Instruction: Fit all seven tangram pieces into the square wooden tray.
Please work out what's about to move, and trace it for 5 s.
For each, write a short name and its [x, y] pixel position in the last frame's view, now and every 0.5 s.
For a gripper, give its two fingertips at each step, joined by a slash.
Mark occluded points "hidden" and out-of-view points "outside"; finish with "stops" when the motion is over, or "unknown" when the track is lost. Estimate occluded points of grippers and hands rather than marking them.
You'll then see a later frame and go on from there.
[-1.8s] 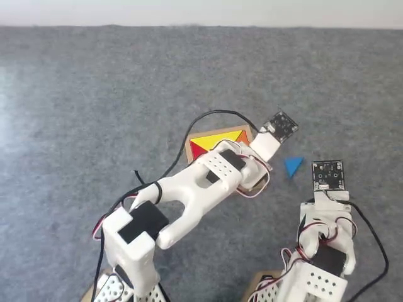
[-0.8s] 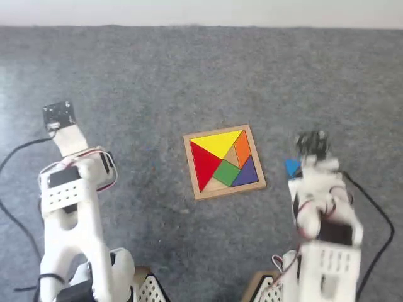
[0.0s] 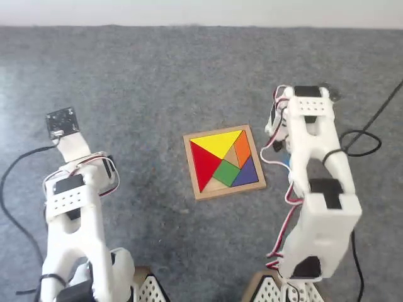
small blue triangle piece: [293, 165] [293, 165] [292, 165] [292, 165] [291, 165] [290, 162] [279, 161] [233, 168] [224, 170] [216, 172] [210, 173]
left gripper: [99, 187]/[103, 186] [99, 187]/[103, 186] [99, 187]/[103, 186] [99, 187]/[103, 186] [99, 187]/[103, 186] [99, 187]/[103, 186] [99, 187]/[103, 186] [99, 186]/[103, 184] [100, 180]/[104, 179] [102, 173]/[105, 173] [110, 169]/[115, 169]
right gripper: [286, 162]/[306, 165] [289, 161]/[305, 170] [288, 160]/[302, 169] [288, 160]/[300, 169] [287, 159]/[297, 169] [286, 156]/[297, 166] [275, 155]/[285, 165] [228, 161]/[240, 169] [219, 162]/[231, 170] [211, 164]/[223, 172] [211, 168]/[224, 176]

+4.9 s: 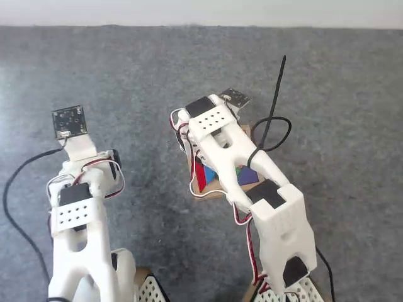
left gripper: [103, 169]/[106, 168] [141, 169]/[147, 171] [179, 169]/[188, 174] [217, 169]/[229, 177] [216, 170]/[229, 178] [209, 173]/[219, 180] [205, 177]/[212, 181] [203, 177]/[209, 181] [198, 172]/[203, 175] [192, 164]/[195, 166] [193, 165]/[196, 167]
right gripper: [204, 165]/[217, 173] [241, 182]/[253, 188] [277, 198]/[290, 203] [314, 215]/[327, 218] [315, 219]/[328, 220] [319, 221]/[331, 223] stops

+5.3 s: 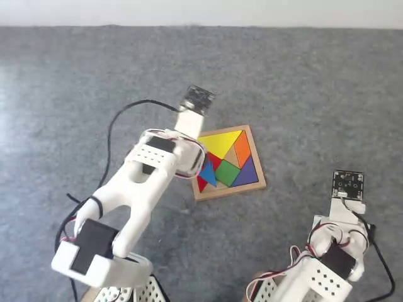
small blue triangle piece: [209, 174] [210, 178] [210, 181] [212, 183] stops
left gripper: [195, 168]/[199, 170] [204, 171]/[207, 174] [203, 168]/[206, 170] [196, 155]/[200, 156] [190, 142]/[193, 142] [191, 137]/[194, 137] [193, 133]/[196, 134] [132, 109]/[135, 108] [122, 116]/[125, 116] [137, 147]/[141, 146] [153, 177]/[157, 177]
right gripper: [322, 223]/[333, 225] [322, 223]/[333, 225] [322, 223]/[333, 225] [322, 223]/[333, 225] [322, 223]/[333, 225] [317, 220]/[326, 221] [312, 216]/[317, 216] [309, 215]/[313, 215] [291, 210]/[295, 209] stops

